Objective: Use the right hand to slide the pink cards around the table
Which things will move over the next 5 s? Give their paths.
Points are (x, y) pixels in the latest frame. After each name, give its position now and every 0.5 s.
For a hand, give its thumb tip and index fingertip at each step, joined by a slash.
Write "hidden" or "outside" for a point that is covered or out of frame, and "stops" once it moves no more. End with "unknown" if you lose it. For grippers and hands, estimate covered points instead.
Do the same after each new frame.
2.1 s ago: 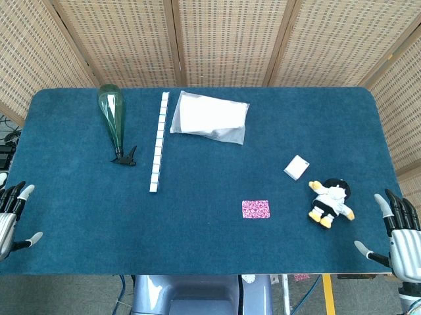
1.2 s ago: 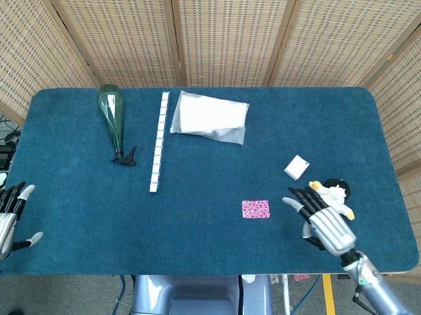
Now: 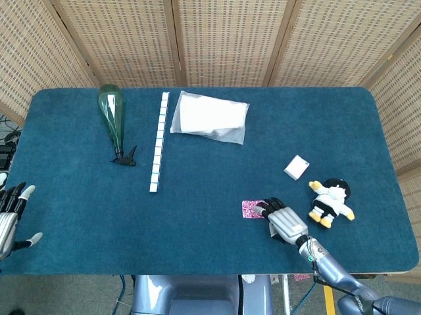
pink patterned card 1: (256, 209) (256, 211) (252, 223) (251, 226) (250, 231) (249, 237) stops
pink patterned card 2: hidden hidden (255, 213) (255, 213) (255, 213) (255, 213) (255, 213) (258, 210) (267, 202) (271, 193) (273, 190)
right robot hand: (272, 234)/(254, 208) (273, 239)/(253, 213) (272, 255)/(250, 229) (272, 256)/(249, 230) (271, 250)/(249, 224) (270, 246)/(248, 220) (270, 244)/(249, 218) (274, 242)/(253, 217) (280, 233)/(262, 208) (280, 222)/(264, 197) (273, 219)/(257, 190)

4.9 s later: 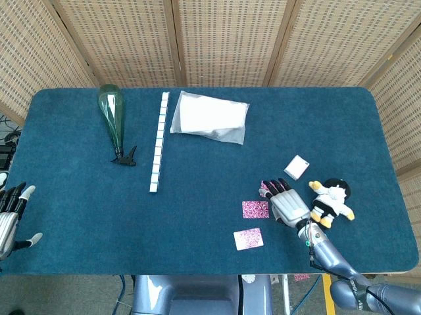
pink patterned card 3: (256, 209) (256, 209) (256, 209) (256, 209) (256, 209) (256, 209) (255, 209) (255, 208) (255, 209) (255, 211) (251, 225)
right robot hand: (277, 219)/(260, 190) (259, 219)/(247, 187) (256, 217)/(247, 194) (257, 219)/(247, 197) (257, 220)/(248, 198) (256, 219)/(248, 198) (255, 218)/(247, 198) (255, 217)/(247, 198) (255, 218)/(248, 199) (255, 221)/(247, 201) (253, 235)/(243, 215)

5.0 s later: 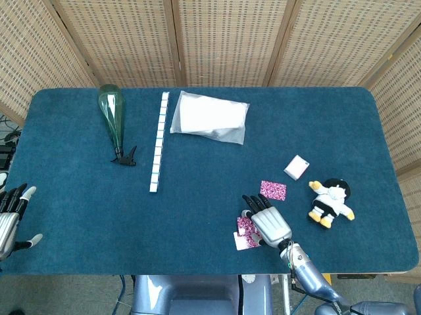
pink patterned card 3: (251, 225) (246, 234) (249, 236) (250, 238) stops
right robot hand: (253, 235)/(243, 215) (249, 245)/(238, 225) (251, 246)/(241, 227) (253, 248)/(241, 228) (254, 250)/(241, 229) (257, 243)/(246, 220) (267, 212)/(261, 188) (272, 199)/(269, 177) (272, 200)/(269, 179) stops

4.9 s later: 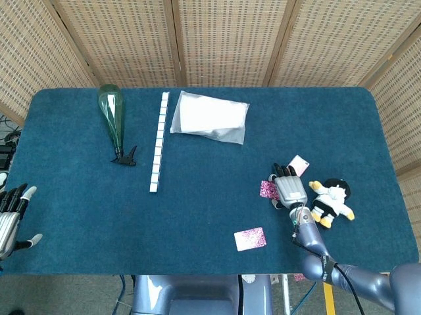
pink patterned card 2: (273, 190) (273, 190) (273, 190) (272, 191) (270, 193) (267, 196) (261, 213) (253, 231) (250, 238) stops
right robot hand: (273, 200)/(270, 180) (273, 200)/(270, 180) (273, 200)/(270, 180) (272, 199)/(269, 180) (271, 201)/(268, 182) (268, 205)/(265, 186) (264, 221)/(257, 203) (258, 238)/(250, 220) (256, 245)/(247, 227) stops

